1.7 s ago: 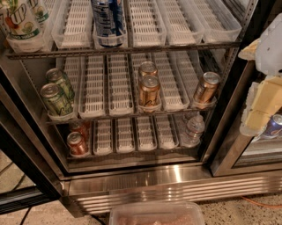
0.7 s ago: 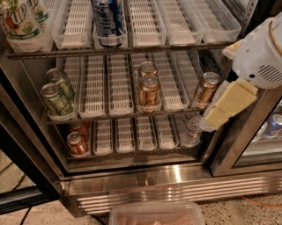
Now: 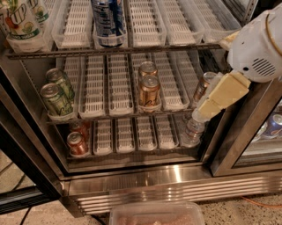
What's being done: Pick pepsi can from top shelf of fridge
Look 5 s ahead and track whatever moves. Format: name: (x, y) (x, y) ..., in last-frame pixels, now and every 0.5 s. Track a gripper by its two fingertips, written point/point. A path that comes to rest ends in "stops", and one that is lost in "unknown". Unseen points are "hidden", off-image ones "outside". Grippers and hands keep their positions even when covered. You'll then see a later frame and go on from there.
robot gripper with yellow fingers: (197, 119)/(220, 43) (170, 126)/(204, 49) (142, 118)/(192, 48) (119, 101)/(184, 42) (107, 80)/(177, 35) (107, 74)/(175, 31) (99, 67)/(169, 22) (92, 63)/(164, 15) (90, 55)/(160, 10) (90, 49)/(154, 11) (90, 42)/(148, 12)

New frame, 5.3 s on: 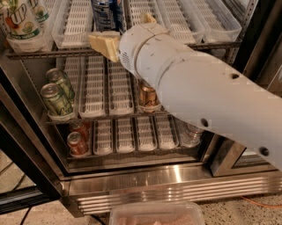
blue Pepsi can: (108, 15) (108, 15) (108, 15) (108, 15) (109, 15) (109, 15) (109, 15) (106, 7) (106, 1) (108, 3) (113, 8)
robot gripper with yellow fingers: (89, 38)/(144, 13) (90, 29)/(140, 9) (85, 27)/(134, 7) (86, 24)/(131, 5) (91, 19)/(125, 5) (91, 19)/(125, 5) (91, 19)/(125, 5) (86, 10)/(122, 2) (85, 2)/(122, 0) (85, 4)/(124, 0) (90, 11)/(128, 0)

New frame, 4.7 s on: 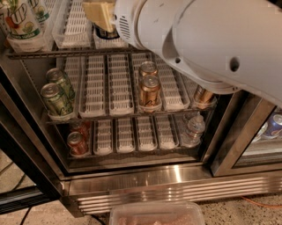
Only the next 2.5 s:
blue Pepsi can: (108, 5) (115, 10) (119, 18) (122, 31) (126, 50) (128, 62)
robot gripper with yellow fingers: (84, 7)/(123, 0) (93, 13)/(131, 0) (99, 21)/(136, 6) (102, 35)/(140, 20) (106, 55)/(144, 39) (107, 67)/(146, 50)

